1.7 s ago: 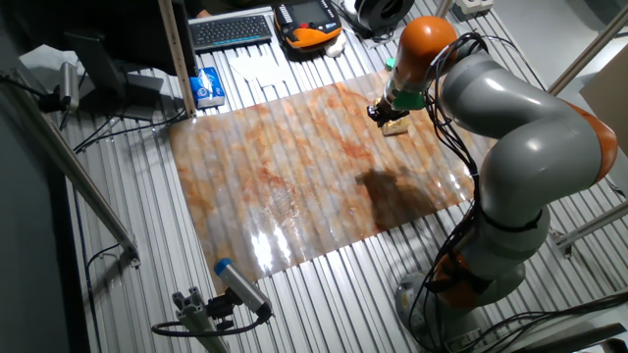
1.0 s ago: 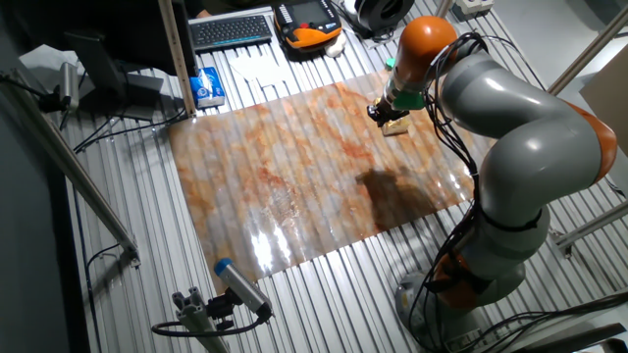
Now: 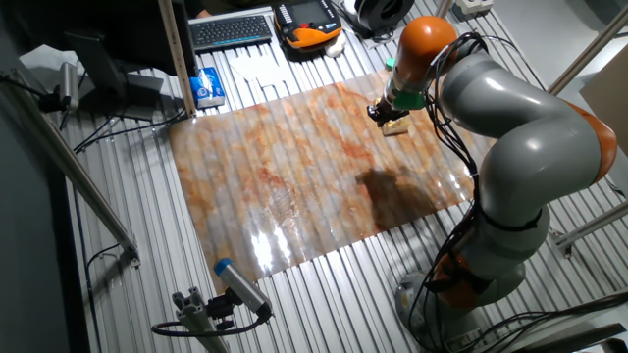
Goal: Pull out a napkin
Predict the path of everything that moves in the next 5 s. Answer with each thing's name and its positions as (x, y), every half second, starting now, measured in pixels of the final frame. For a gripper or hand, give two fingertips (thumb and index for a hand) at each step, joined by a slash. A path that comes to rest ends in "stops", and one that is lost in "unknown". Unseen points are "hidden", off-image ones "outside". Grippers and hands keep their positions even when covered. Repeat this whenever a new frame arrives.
gripper: (379, 124)/(379, 124) (379, 124)/(379, 124) (385, 120)/(385, 120) (392, 121)/(392, 121) (403, 121)/(403, 121) (408, 122)/(408, 122) (409, 124)/(409, 124) (408, 124)/(408, 124) (405, 121)/(405, 121) stops

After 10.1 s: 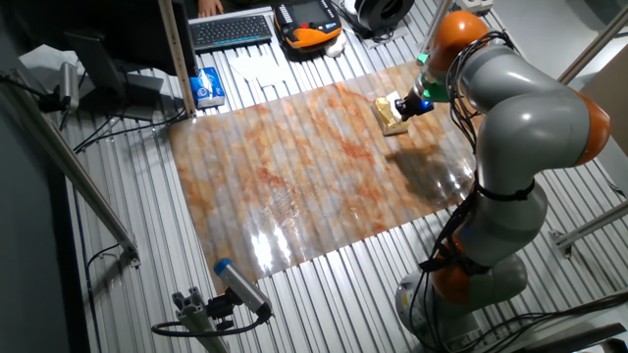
gripper: (402, 119)/(402, 119) (406, 116)/(406, 116) (411, 107)/(411, 107) (408, 102)/(408, 102) (405, 100)/(405, 100) (405, 101)/(405, 101) (404, 102)/(404, 102) (401, 102)/(406, 103) (399, 104)/(406, 105) stops

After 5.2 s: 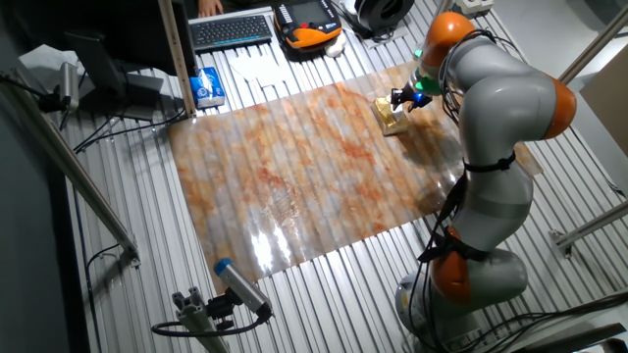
gripper: (394, 108)/(406, 110) (391, 109)/(404, 111) (389, 110)/(402, 112) (388, 110)/(400, 112) (391, 111)/(397, 112) (392, 111)/(394, 111) (394, 112)/(394, 112) (397, 109)/(397, 109) (401, 105)/(401, 105) (405, 101)/(405, 101) (408, 99)/(408, 99)

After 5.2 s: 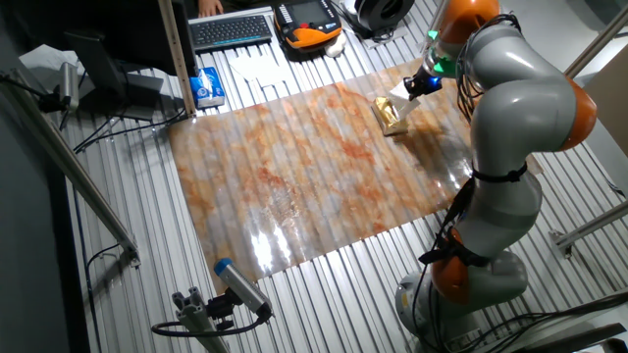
white napkin: (403, 102) (407, 105) (403, 109) (391, 108) (381, 108) (372, 109) (364, 109) (361, 109) (359, 110) (356, 122) (347, 131)
gripper: (410, 99)/(410, 99) (412, 98)/(412, 98) (408, 92)/(408, 92) (395, 89)/(395, 89) (380, 88)/(380, 88) (373, 89)/(373, 89) (370, 90)/(372, 90) (366, 89)/(378, 91) stops

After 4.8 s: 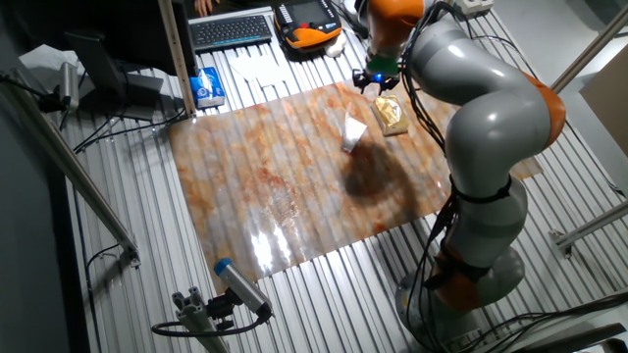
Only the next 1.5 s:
white napkin: (352, 132) (339, 129) stops
human hand: (219, 3)/(211, 12) (217, 12)/(208, 16) (216, 13)/(209, 16) (228, 7)/(224, 12)

